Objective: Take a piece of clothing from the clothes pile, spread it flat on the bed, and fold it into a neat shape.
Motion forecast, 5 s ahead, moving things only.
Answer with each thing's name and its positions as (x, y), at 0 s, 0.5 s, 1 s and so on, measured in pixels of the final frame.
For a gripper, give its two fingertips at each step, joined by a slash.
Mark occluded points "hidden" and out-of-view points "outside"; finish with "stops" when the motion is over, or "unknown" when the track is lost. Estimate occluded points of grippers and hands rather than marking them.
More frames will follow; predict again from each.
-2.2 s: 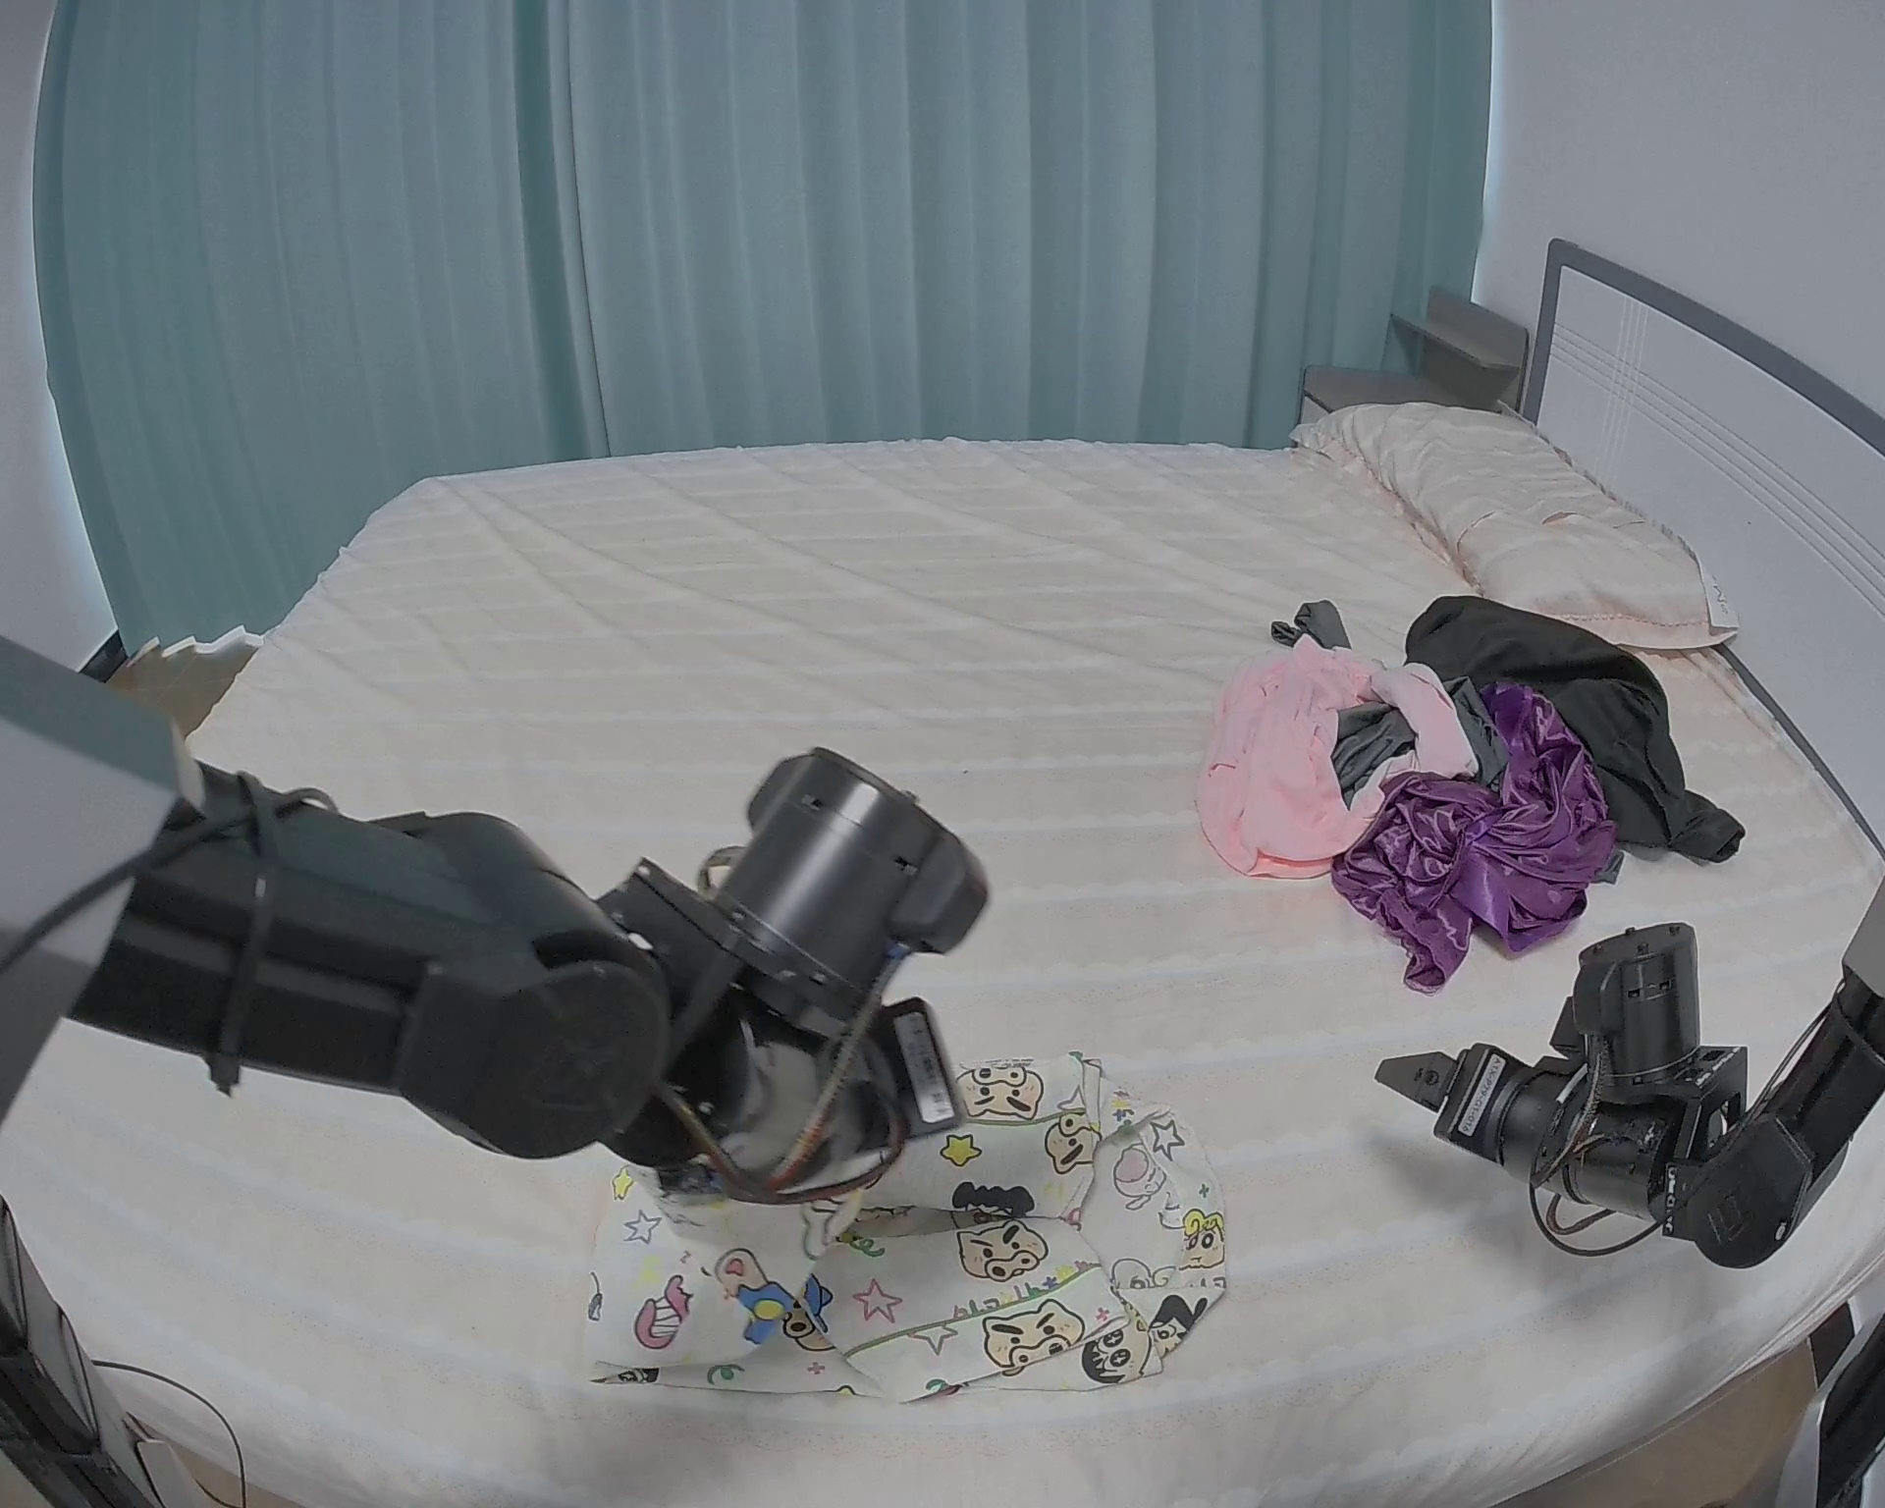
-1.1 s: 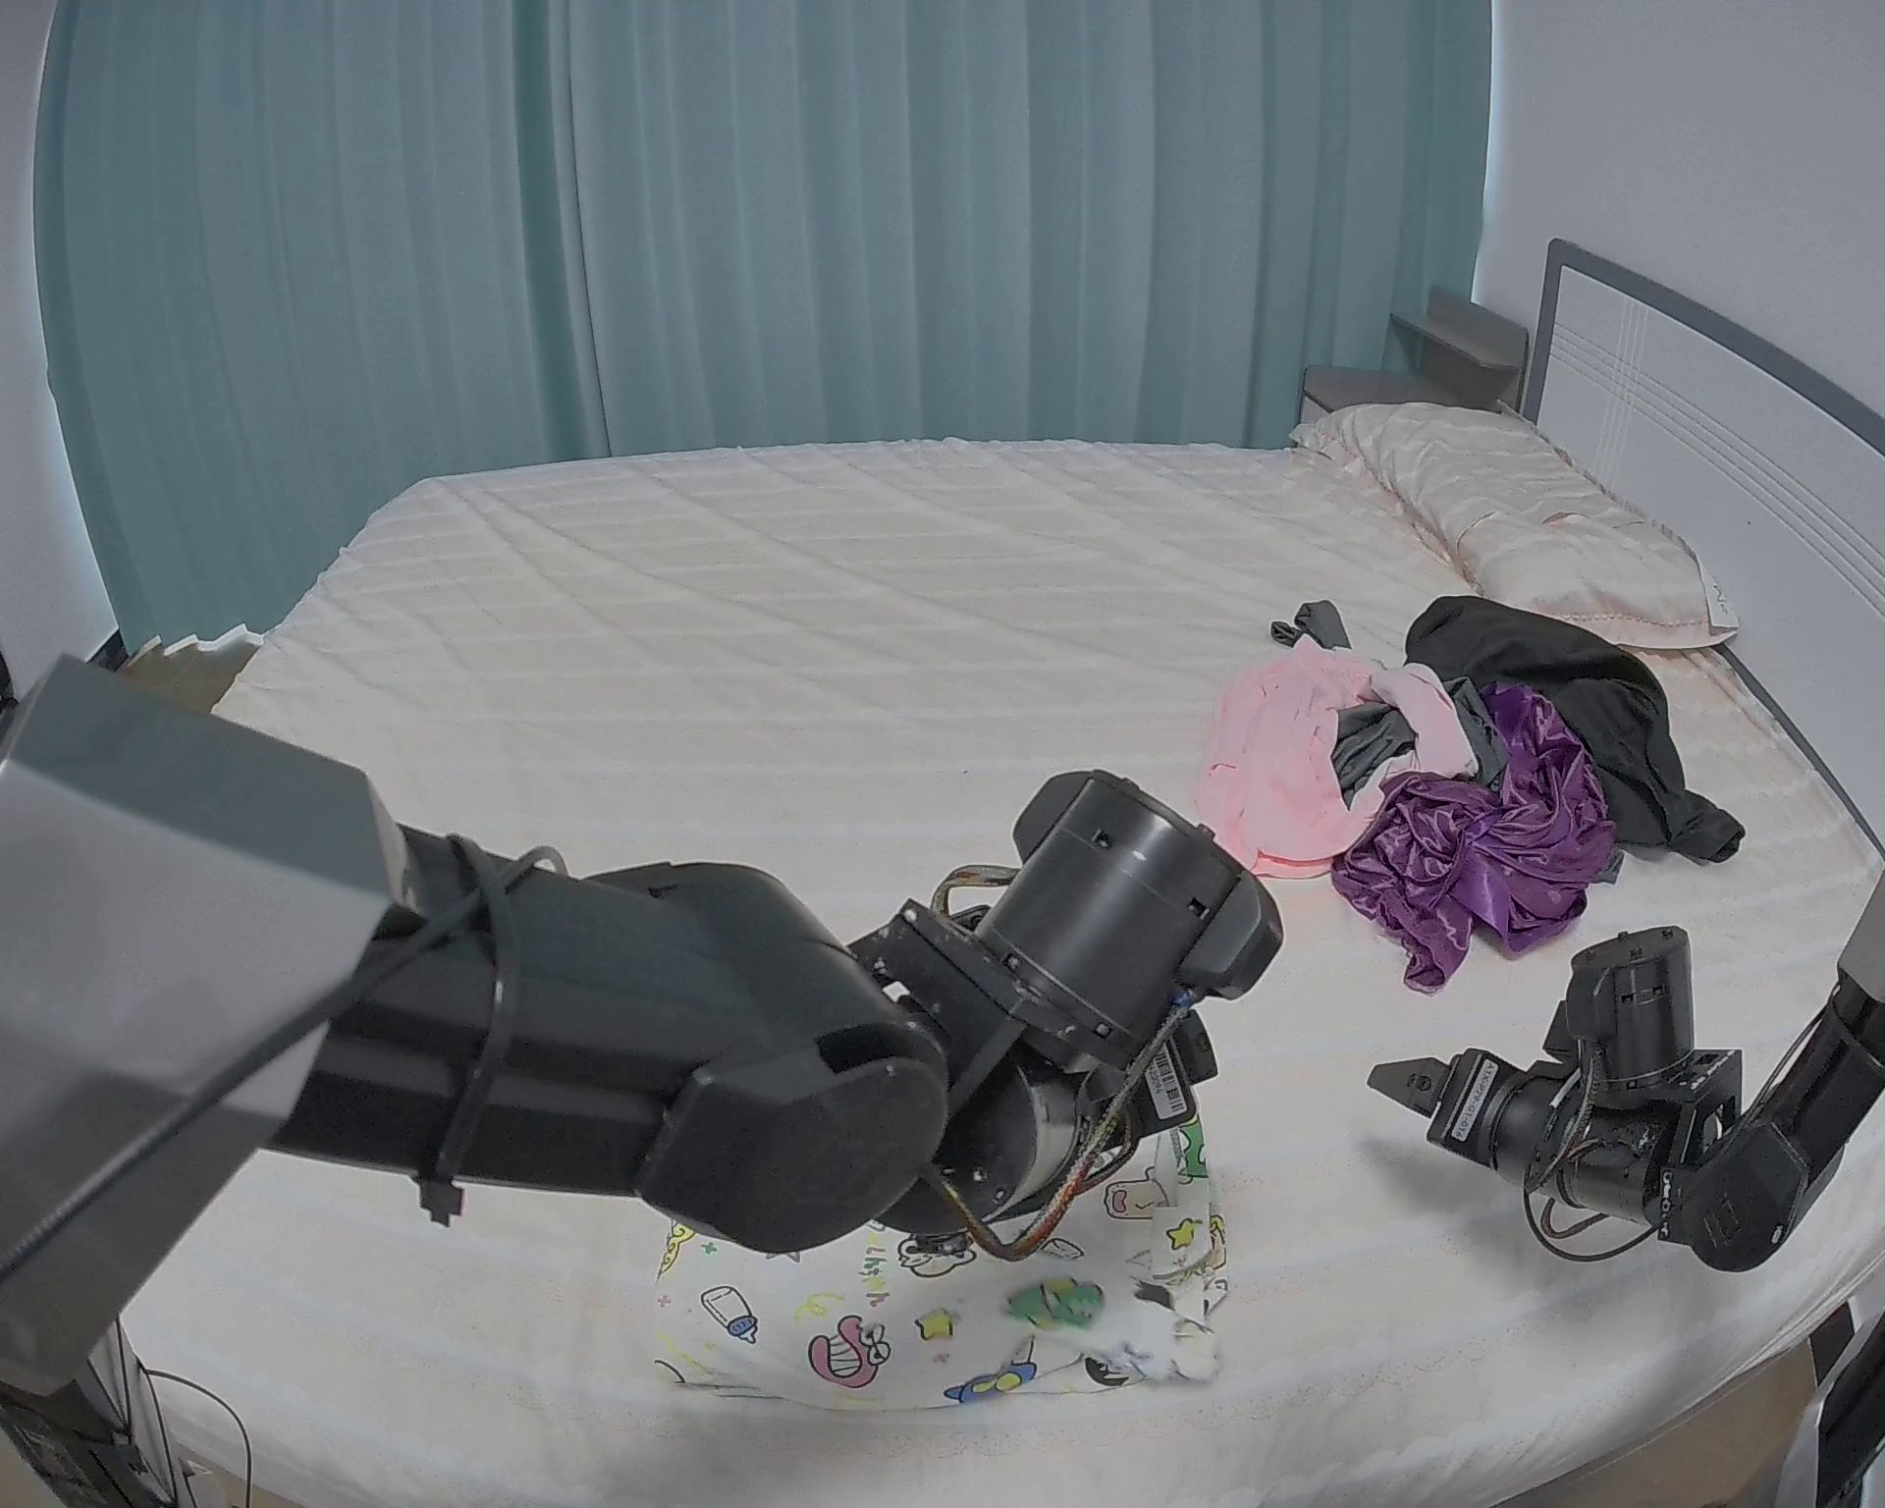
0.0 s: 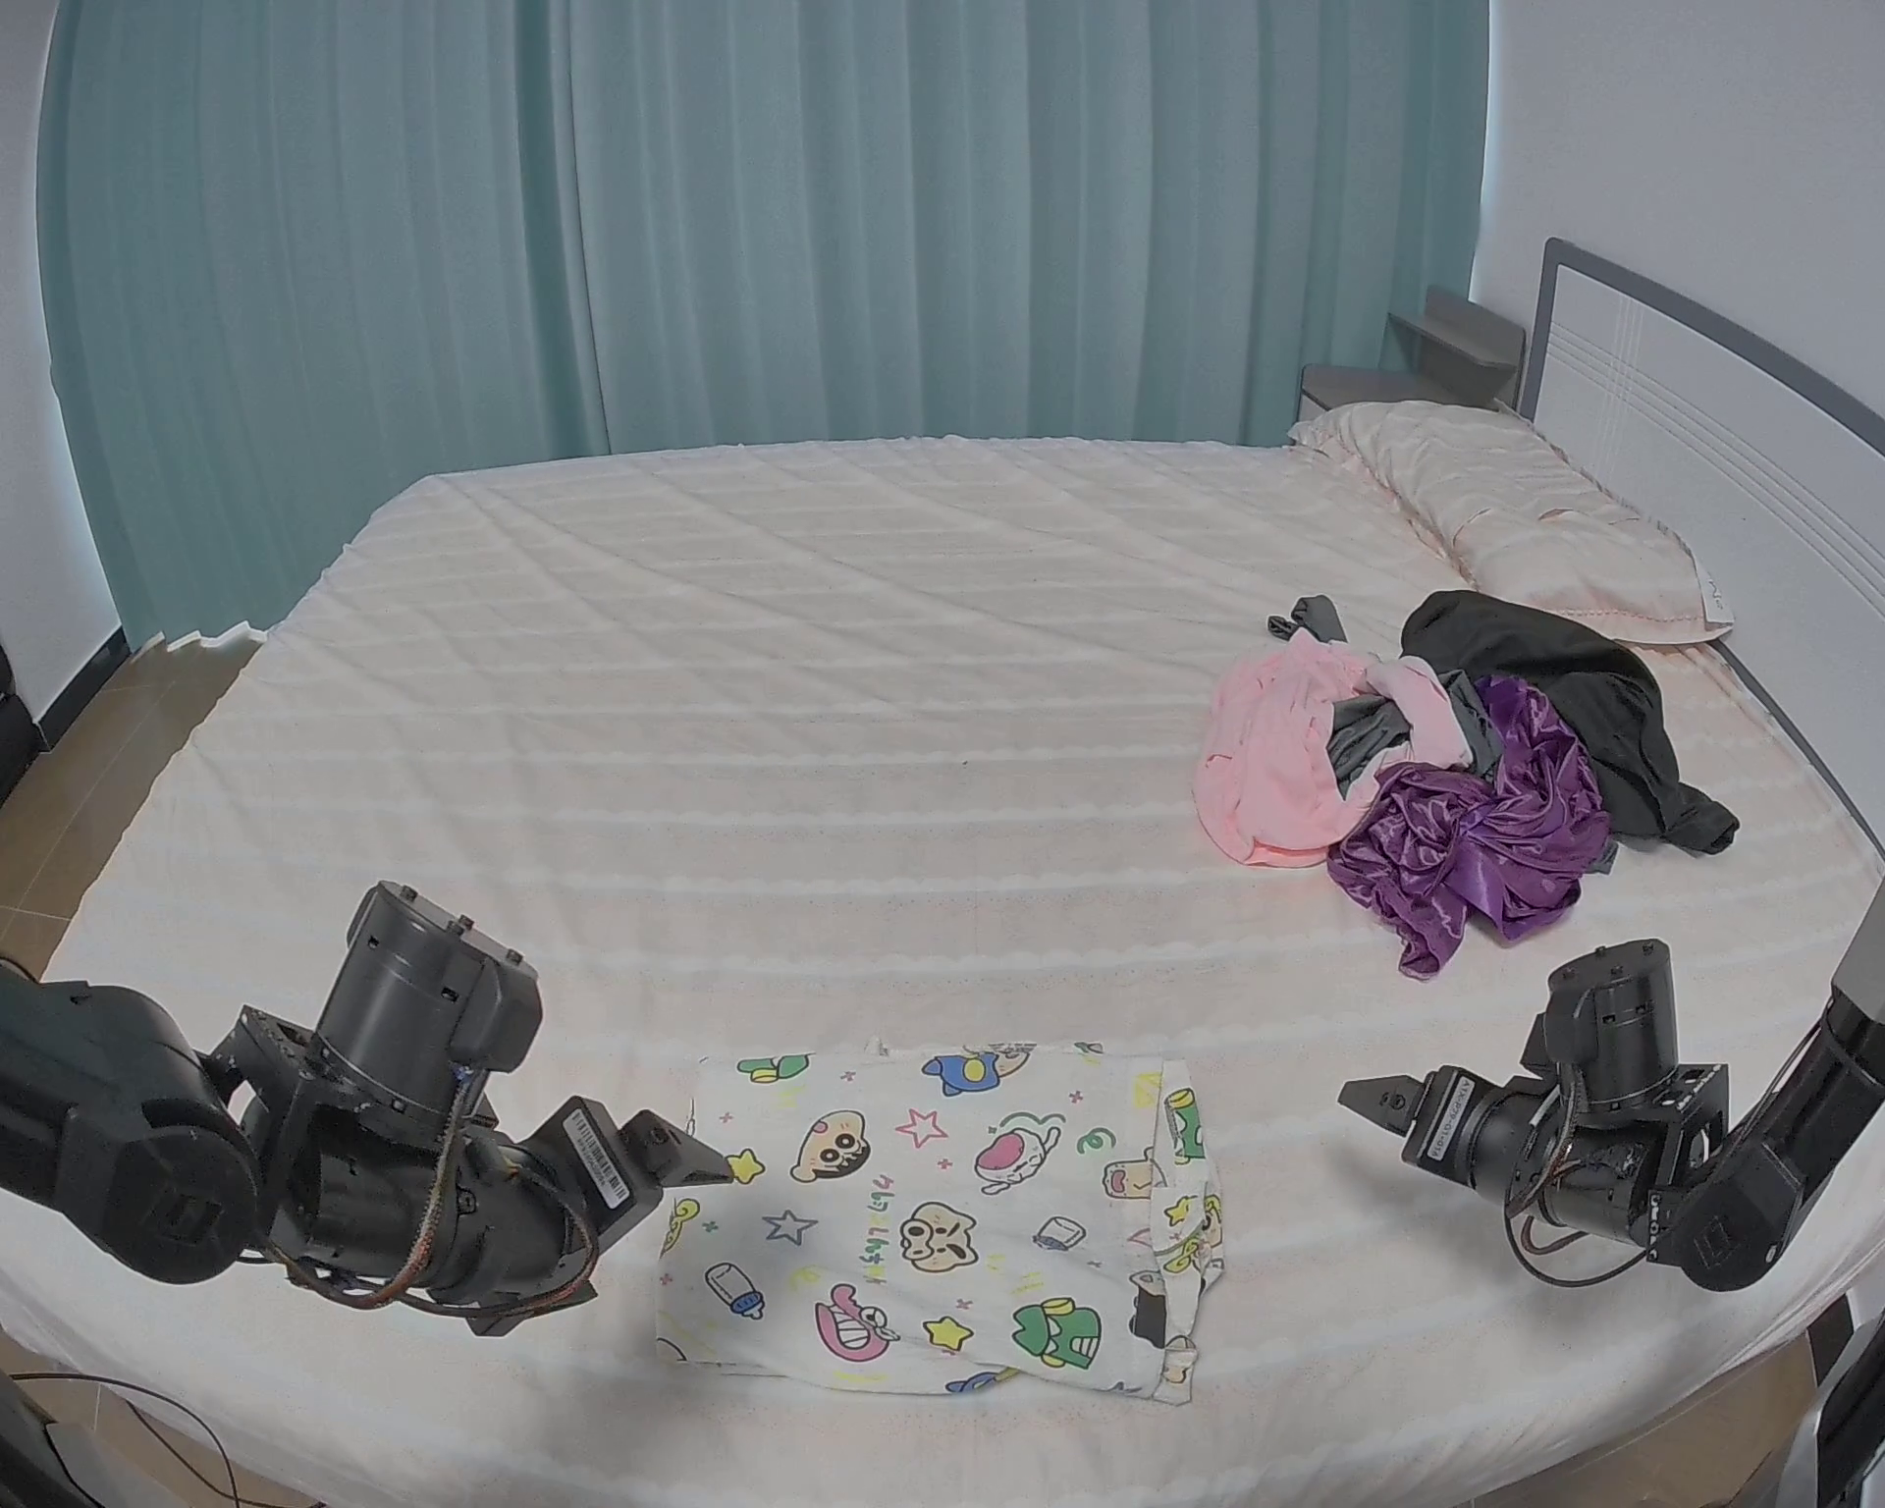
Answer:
white cartoon-print garment: (939, 1216) (934, 1187) (969, 1194) (1005, 1202) (1019, 1205) stops
robot's left gripper: (592, 1283)/(723, 1175) (591, 1287)/(698, 1157) (581, 1281)/(685, 1151) (581, 1284)/(686, 1154) (582, 1286)/(687, 1156) (582, 1286)/(688, 1157) (583, 1288)/(688, 1159) (584, 1290)/(690, 1162) (602, 1307)/(709, 1180) stops
robot's right gripper: (1350, 1092)/(1460, 1142) (1275, 1127)/(1386, 1182) (1184, 1228)/(1304, 1262) (1166, 1298)/(1290, 1319) (1142, 1302)/(1255, 1317) (1239, 1308)/(1244, 1308) (1297, 1306)/(1302, 1306) (1315, 1264)/(1321, 1264) (1235, 1106)/(1345, 1134) (1140, 1041)/(1257, 1077) (1124, 1034)/(1230, 1067)

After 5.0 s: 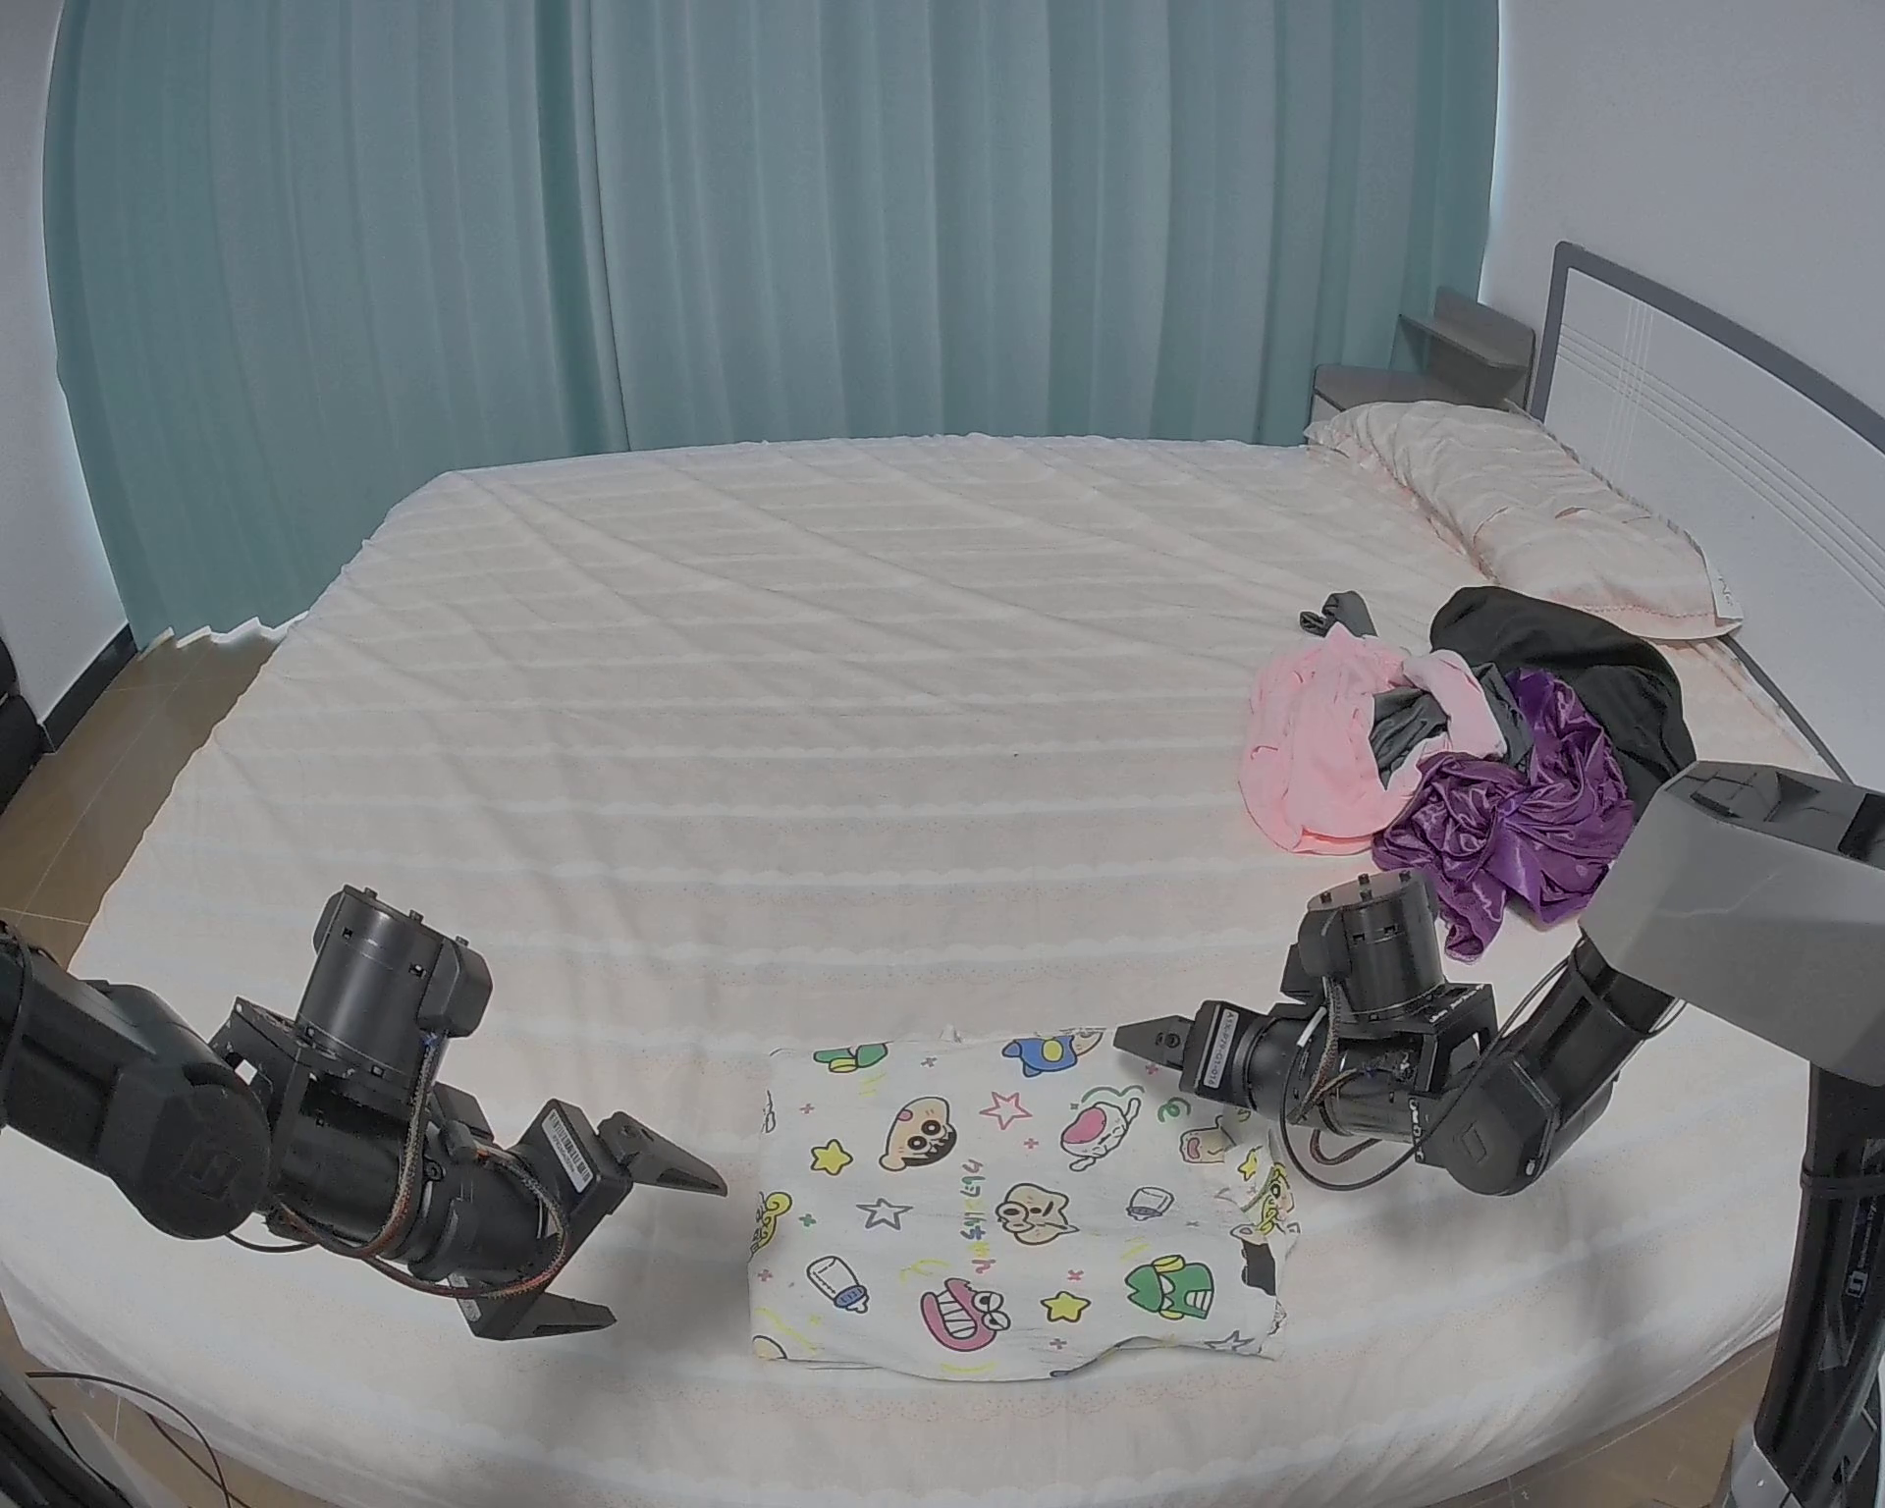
robot's right gripper: (1124, 1034)/(1230, 1067) (1217, 1037)/(1221, 1039) (1228, 1013)/(1238, 1018) (1229, 1015)/(1337, 1061) (1207, 1240)/(1322, 1274) (1165, 1307)/(1247, 1314) (1242, 1330)/(1248, 1330) (1288, 1351)/(1293, 1350) (1280, 1357)/(1327, 1352) (1261, 1174)/(1378, 1191) (1176, 992)/(1289, 1032)

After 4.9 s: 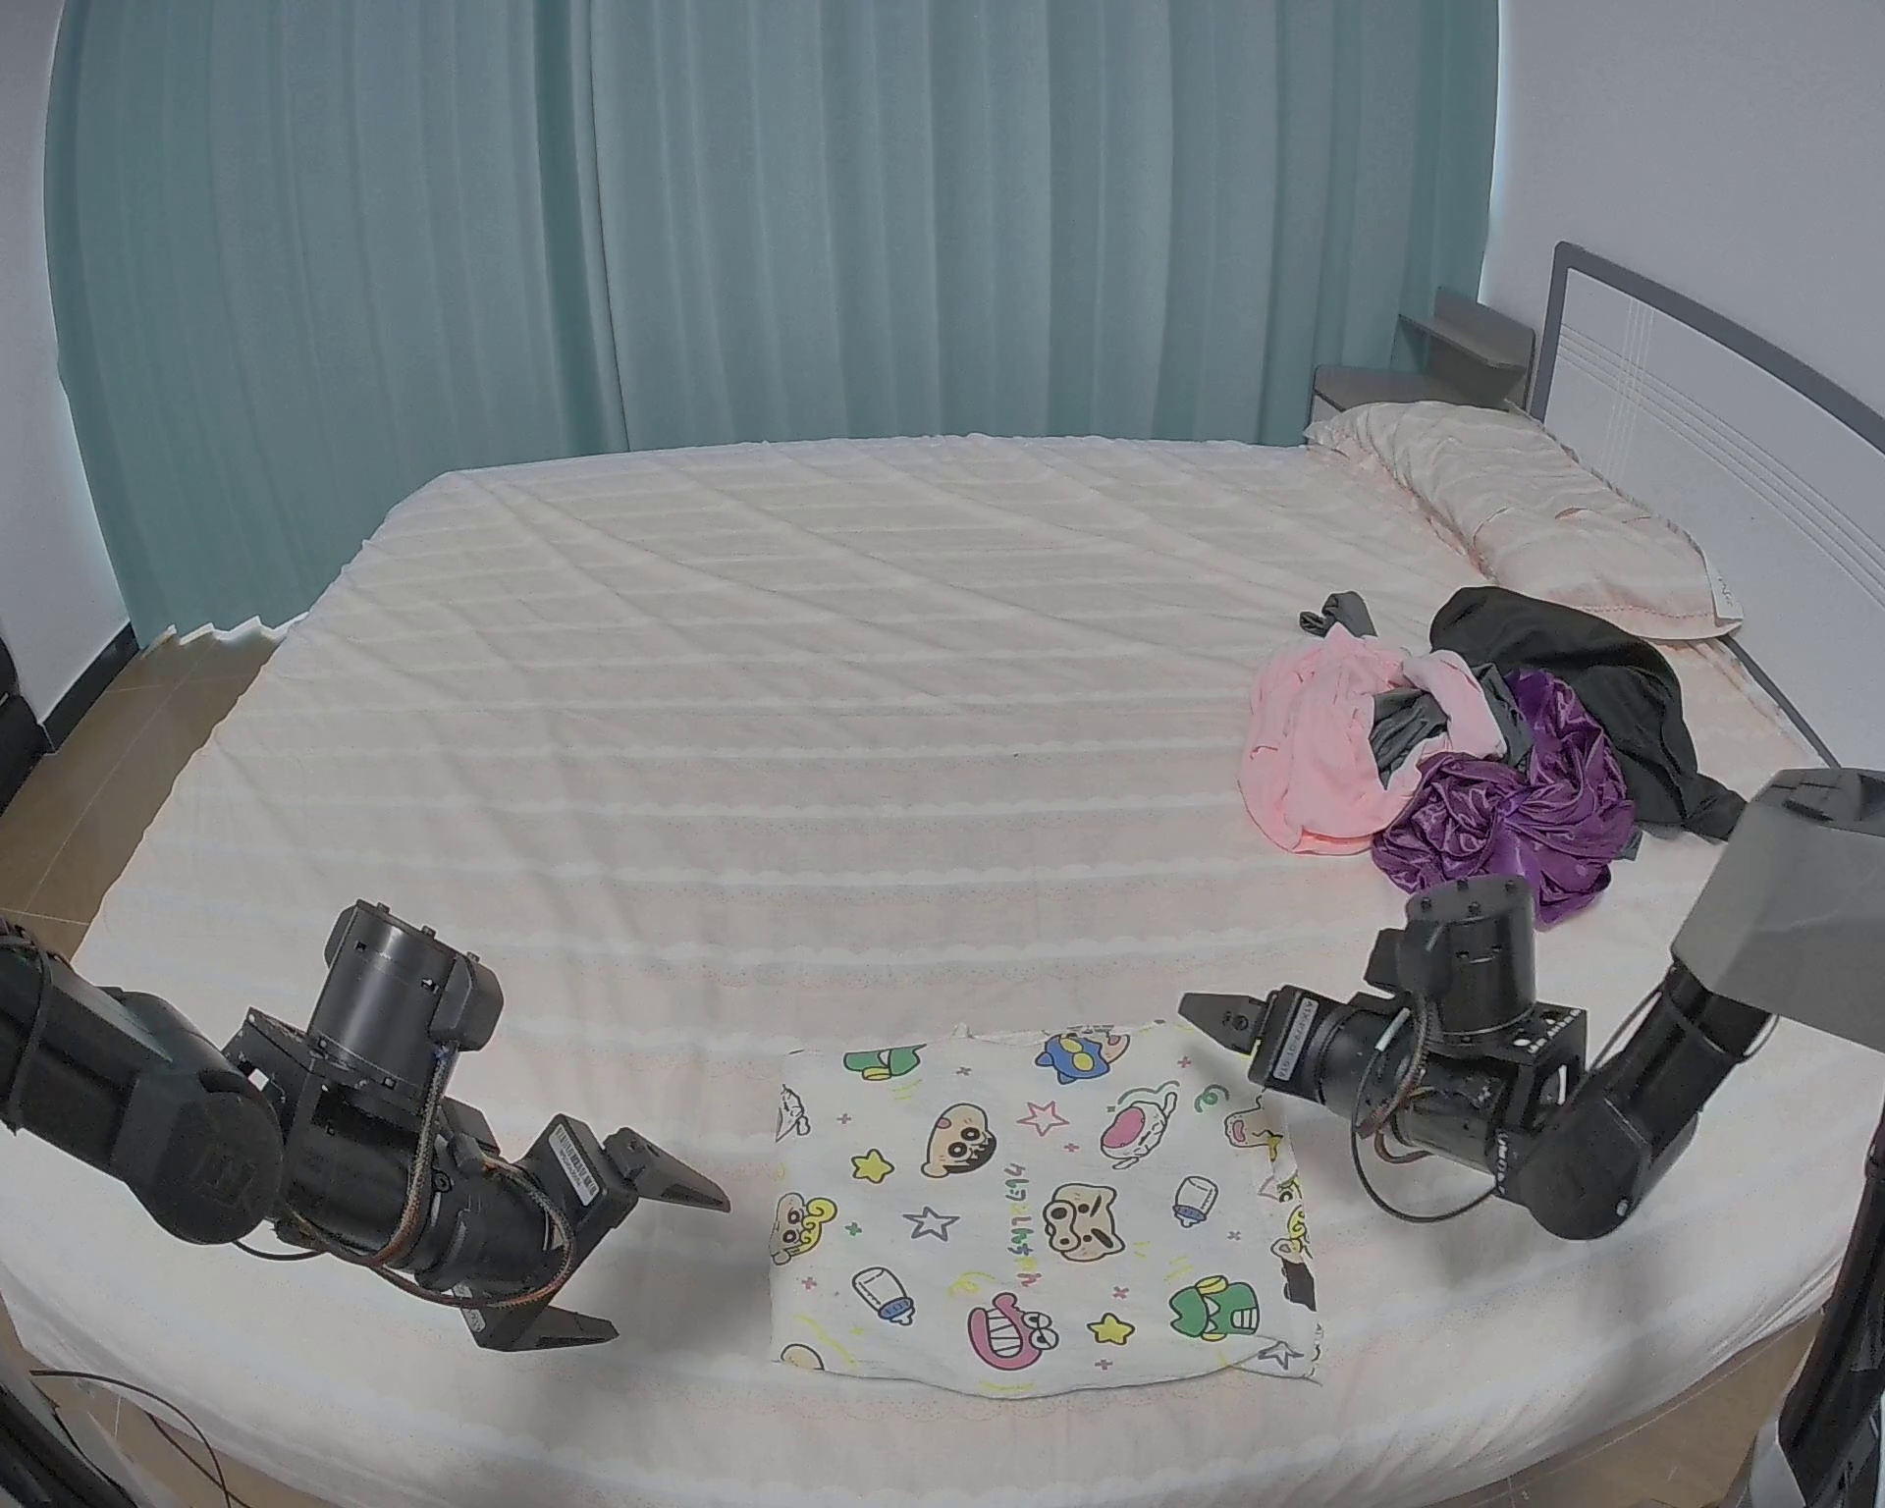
robot's left gripper: (615, 1327)/(722, 1206) (617, 1330)/(724, 1211) (617, 1332)/(725, 1213) (617, 1332)/(724, 1213) (623, 1309)/(731, 1190) (697, 1185)/(812, 1100) (772, 1223)/(901, 1172) (825, 1226)/(914, 1193) (869, 1213)/(881, 1207) stops
robot's right gripper: (1193, 1001)/(1307, 1041) (1147, 1000)/(1259, 1038) (1218, 1009)/(1226, 1012) (1244, 1003)/(1254, 1007) (1231, 994)/(1334, 1043) (1222, 1117)/(1327, 1153) (1197, 1165)/(1299, 1194) (1179, 1191)/(1246, 1208) (1201, 1197)/(1206, 1199) (1205, 1180)/(1210, 1181) (1216, 1173)/(1221, 1175)

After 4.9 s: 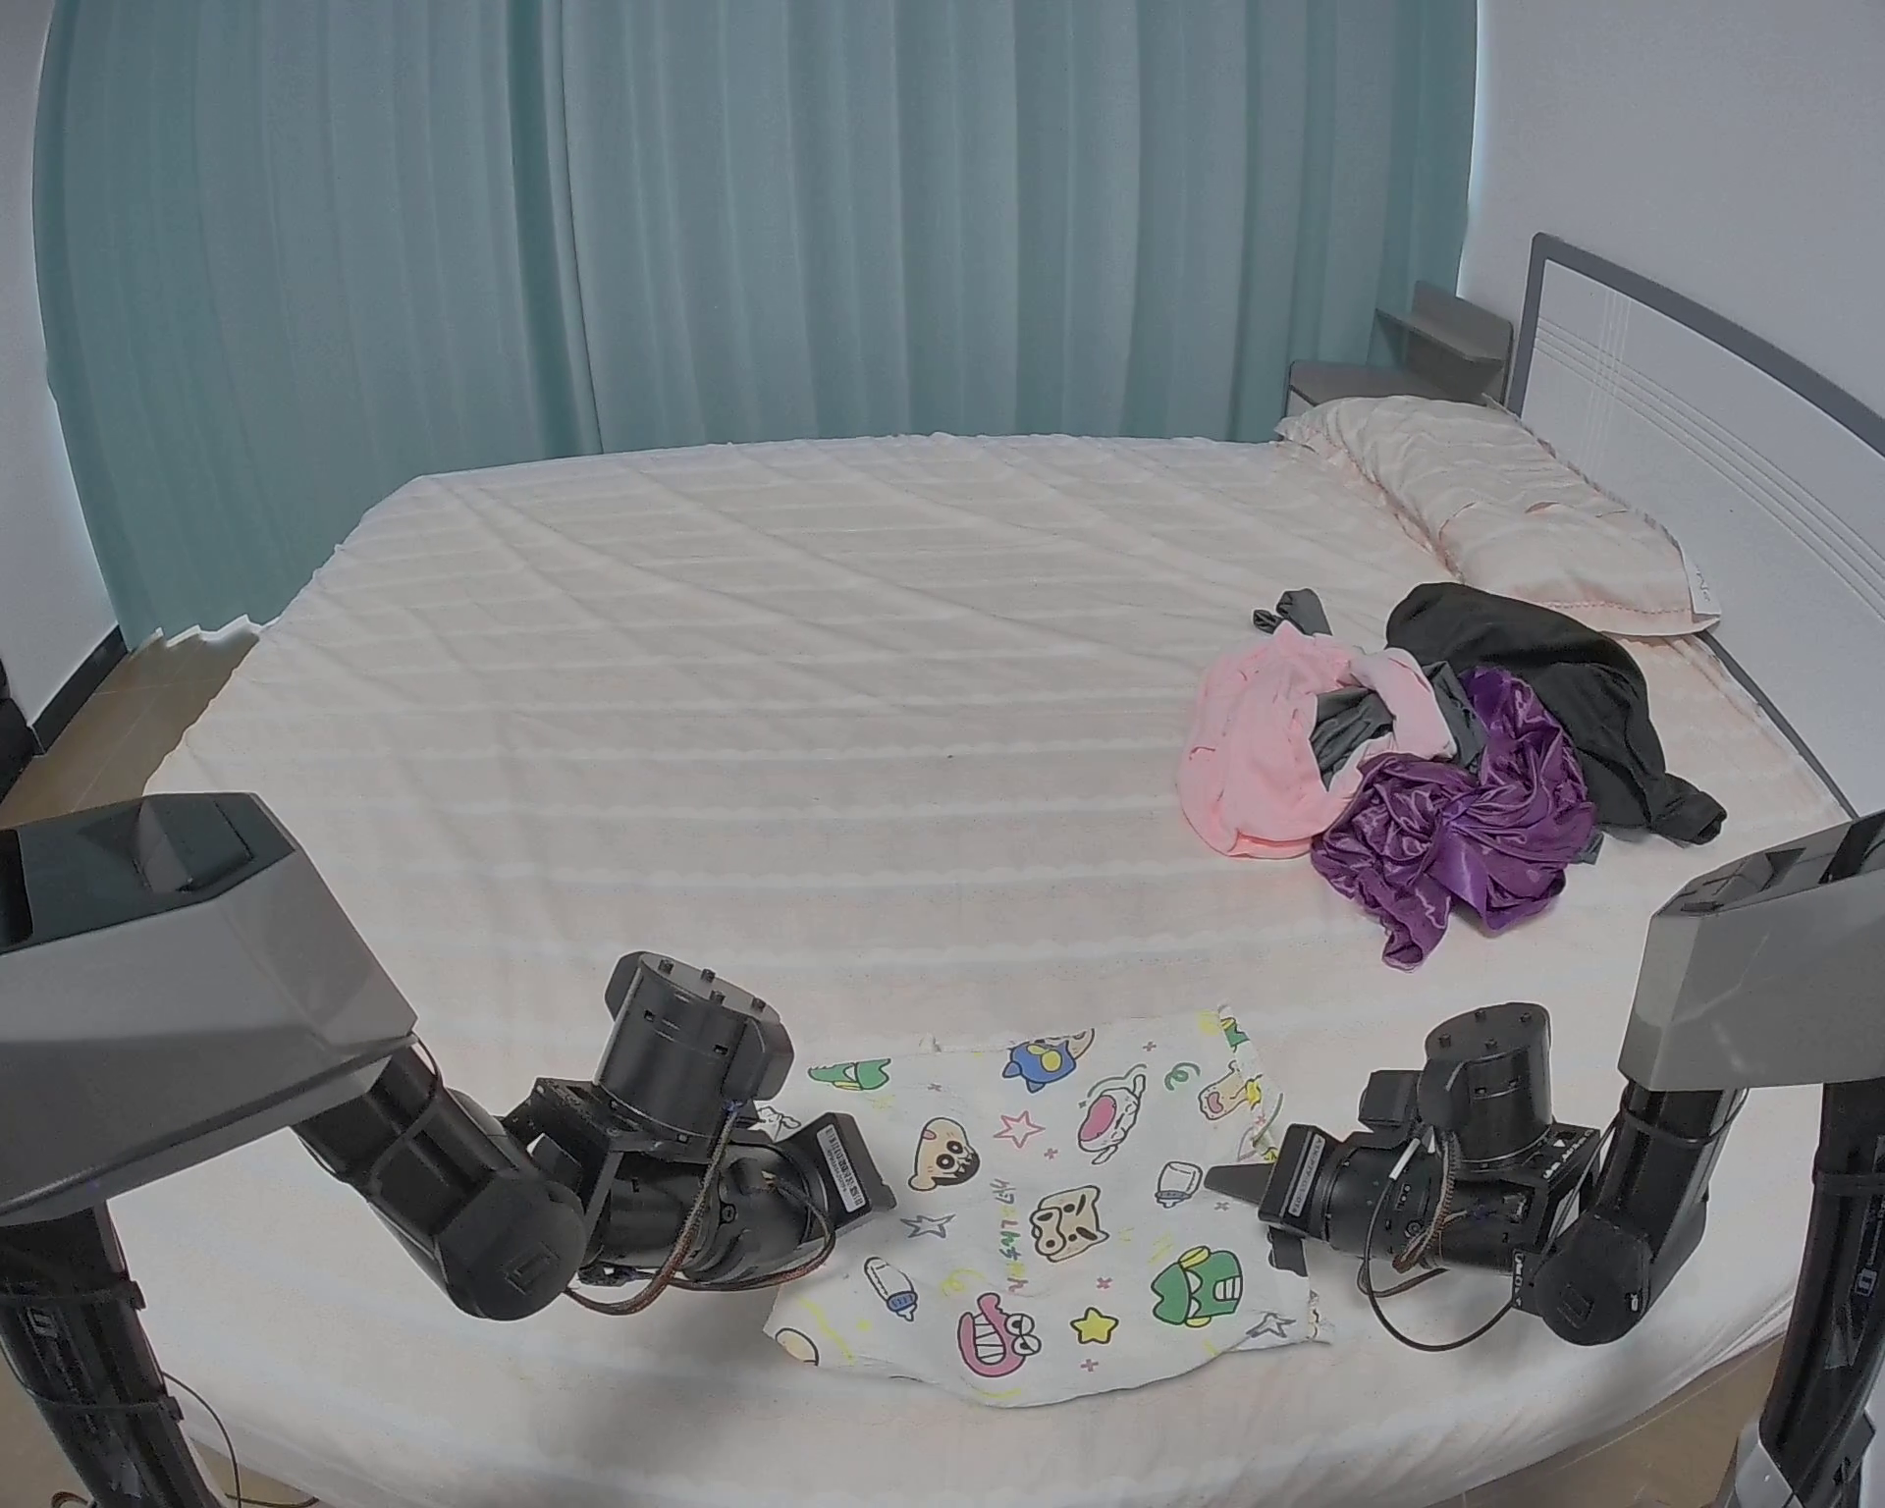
white cartoon-print garment: (1034, 1205) (1049, 1208) (1051, 1208) (1044, 1225) (1038, 1237) stops
robot's left gripper: (875, 1205)/(887, 1198) (881, 1205)/(893, 1198) (881, 1206)/(893, 1199) (879, 1201)/(898, 1189) (696, 1311)/(837, 1258) (805, 1195)/(913, 1074) (799, 1280)/(929, 1202) (819, 1248)/(942, 1146) (800, 1202)/(913, 1088) (799, 1224)/(913, 1117) (799, 1227)/(913, 1121)
robot's right gripper: (1214, 1173)/(1218, 1175) (1229, 1169)/(1233, 1171) (1233, 1164)/(1237, 1166) (1235, 1164)/(1244, 1169) (1233, 1177)/(1327, 1208) (1236, 1183)/(1332, 1207) (1240, 1200)/(1338, 1219) (1236, 1301)/(1342, 1285) (1291, 1340)/(1299, 1338) (1327, 1377)/(1332, 1376) (1279, 1355)/(1357, 1320)

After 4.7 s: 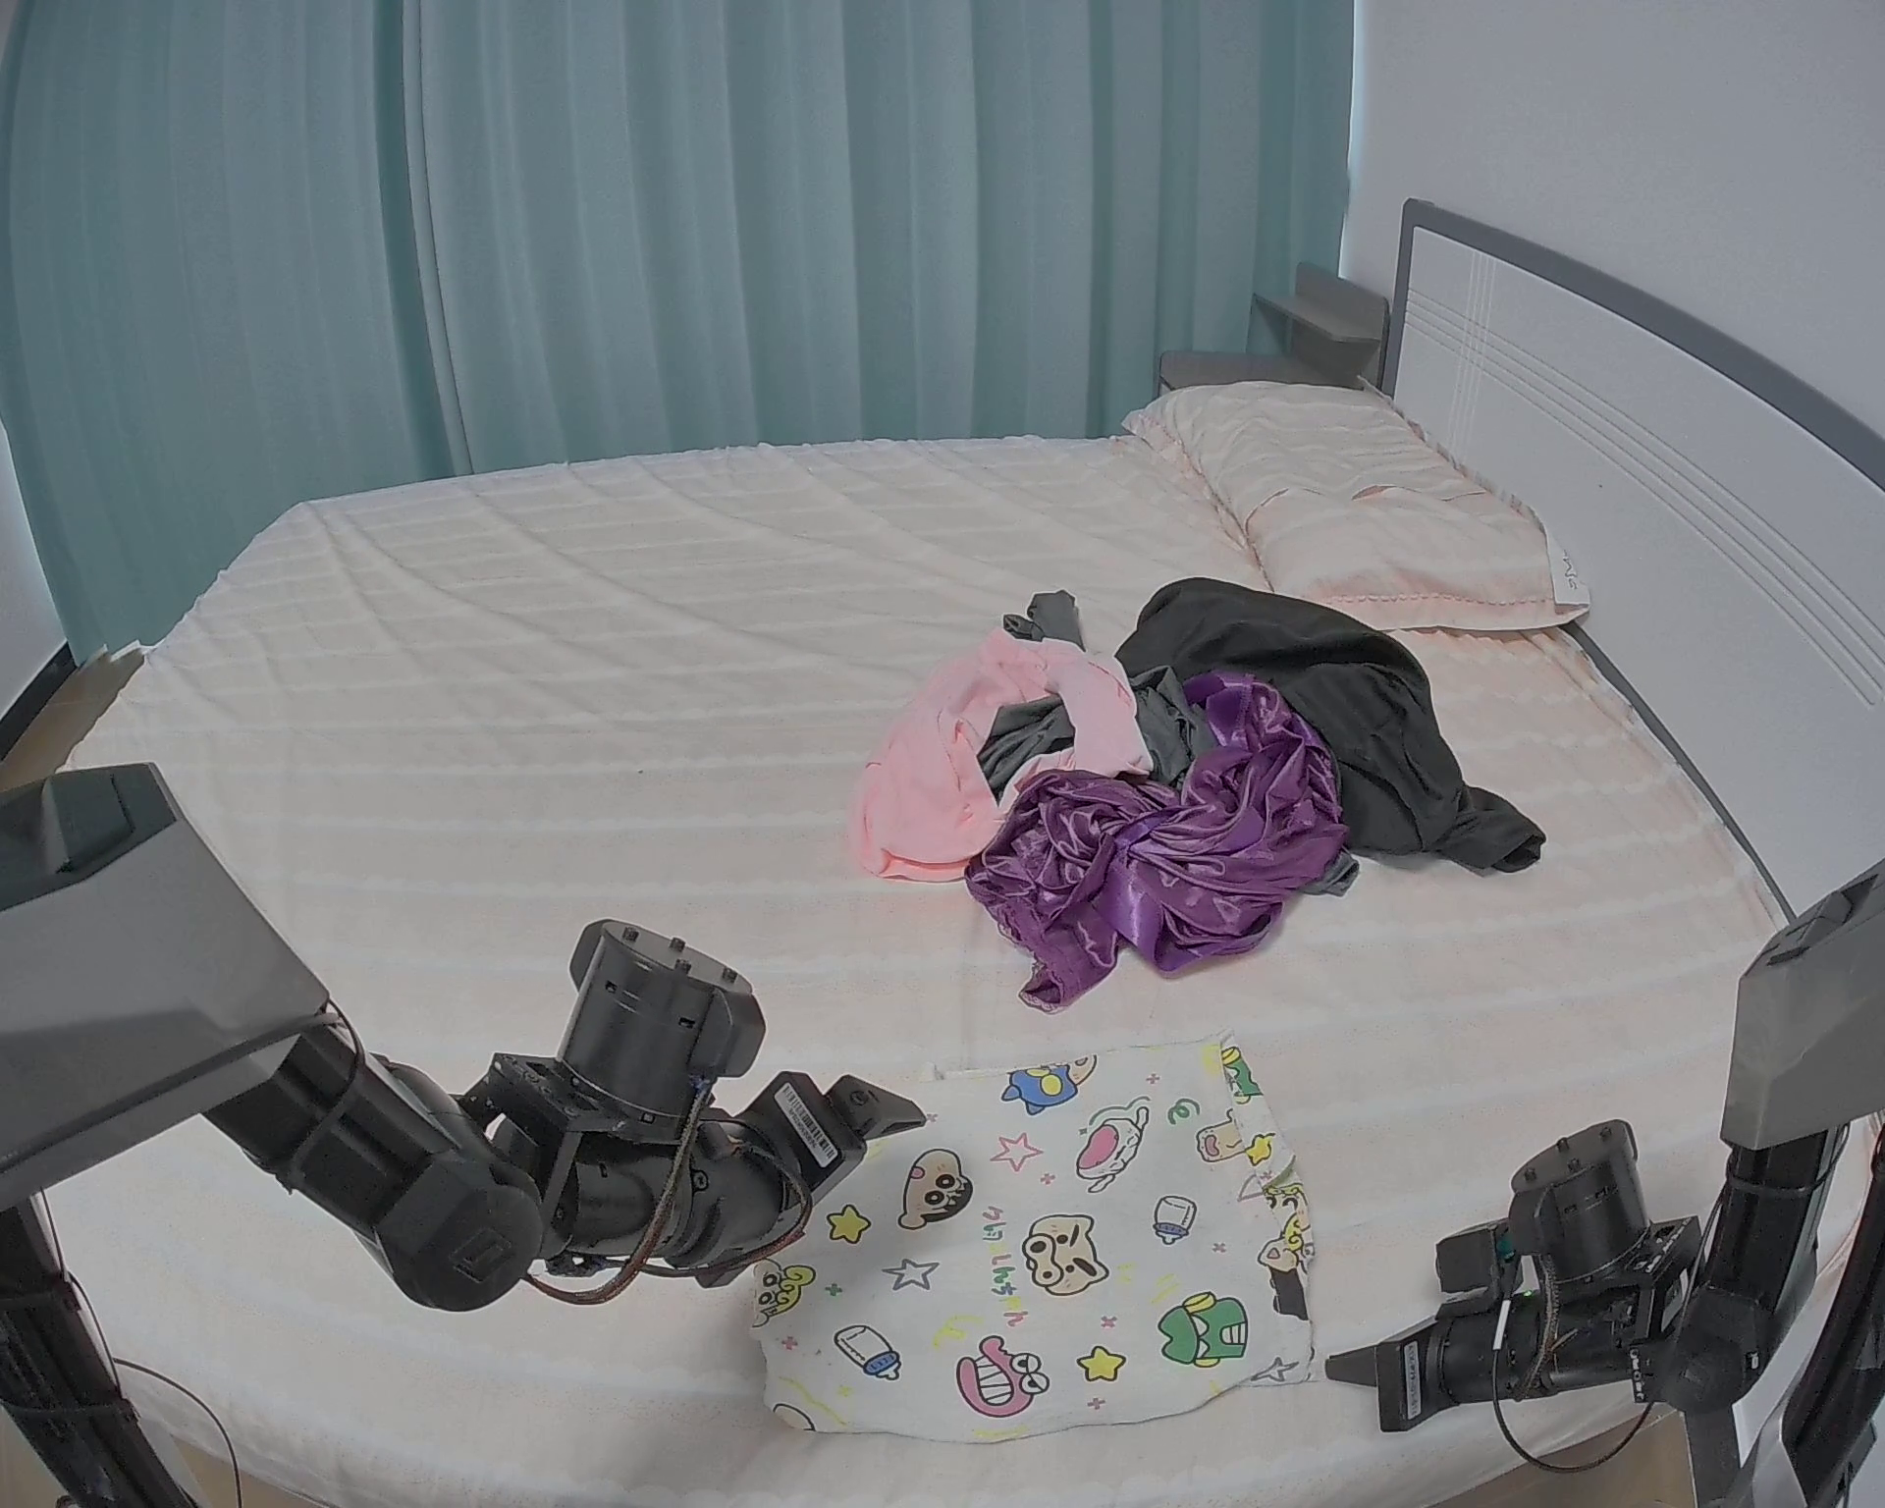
robot's left gripper: (799, 1226)/(913, 1119) (801, 1224)/(915, 1117) (801, 1226)/(915, 1119) (800, 1231)/(915, 1127) (798, 1234)/(911, 1128) (762, 1207)/(866, 1095) (748, 1184)/(846, 1070) (749, 1189)/(847, 1075) (749, 1189)/(847, 1076) (734, 1165)/(831, 1049) (580, 988)/(672, 856)
robot's right gripper: (1331, 1363)/(1336, 1361) (1238, 1352)/(1346, 1302) (1270, 1345)/(1279, 1341) (1292, 1361)/(1302, 1357) (1252, 1295)/(1362, 1254) (1170, 1066)/(1279, 1069) (1119, 1068)/(1230, 1077) (1189, 1066)/(1197, 1067) (1221, 1040)/(1226, 1040) (1201, 1009)/(1304, 1032) (1358, 927)/(1464, 963)

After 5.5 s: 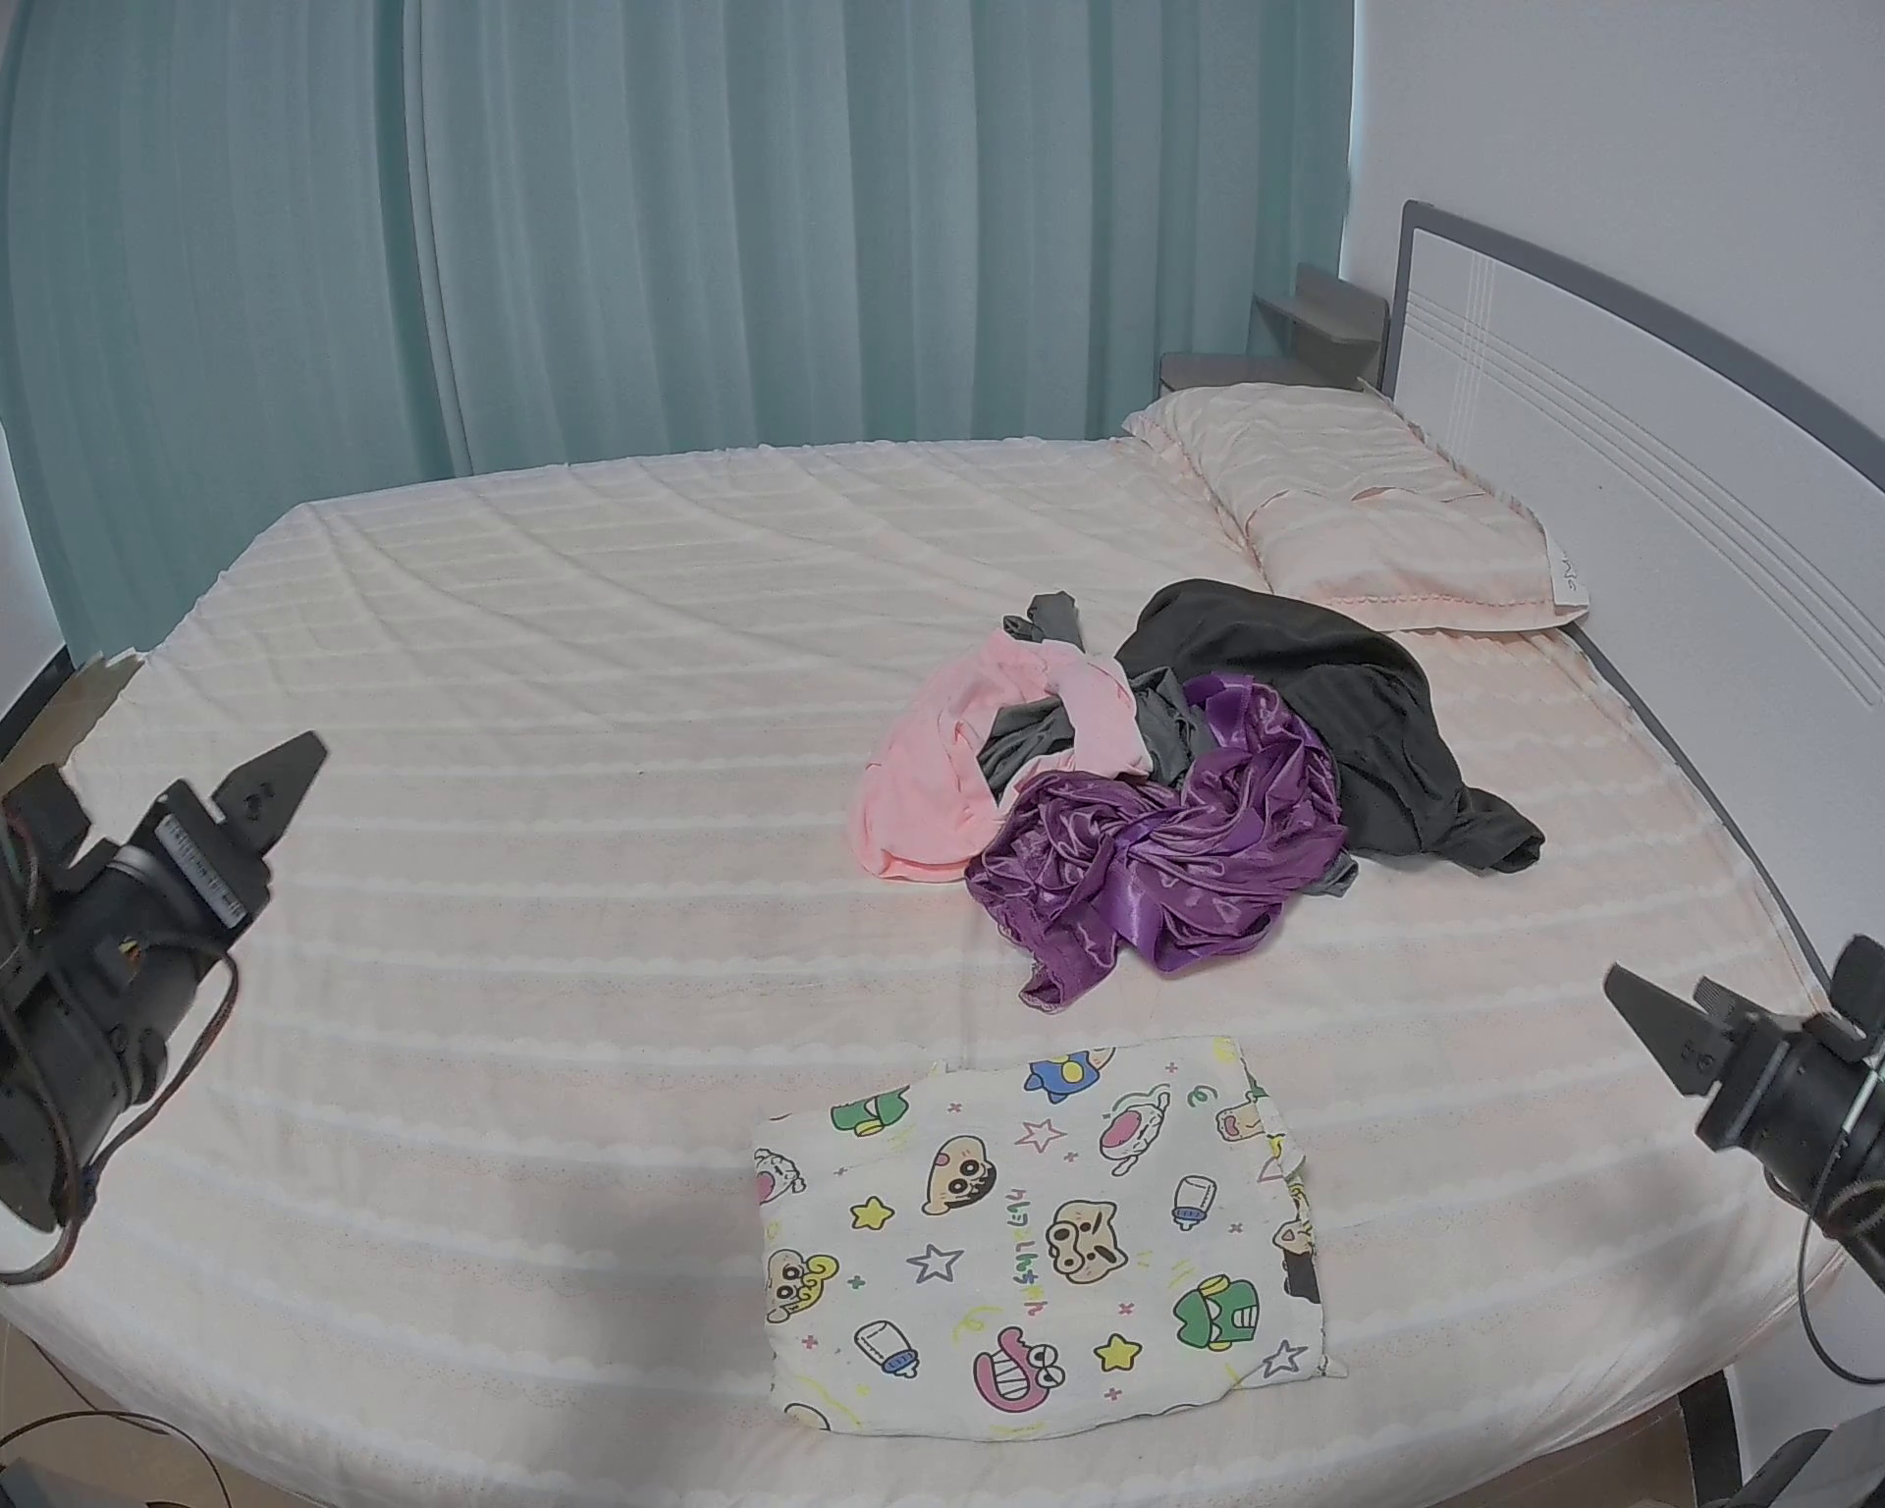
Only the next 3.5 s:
robot's left gripper: (212, 873)/(319, 753) outside/(81, 934) outside/(23, 1184) (22, 1227)/(144, 1264) (38, 1230)/(163, 1279) (66, 1240)/(199, 1307) (94, 1258)/(229, 1334) (94, 1257)/(229, 1333)
robot's right gripper: (1615, 970)/(1700, 985) (1717, 1233)/(1800, 1191) (1786, 1249)/(1880, 1201) (1780, 1261)/outside (1834, 1215)/outside (1756, 1286)/(1859, 1209) stops

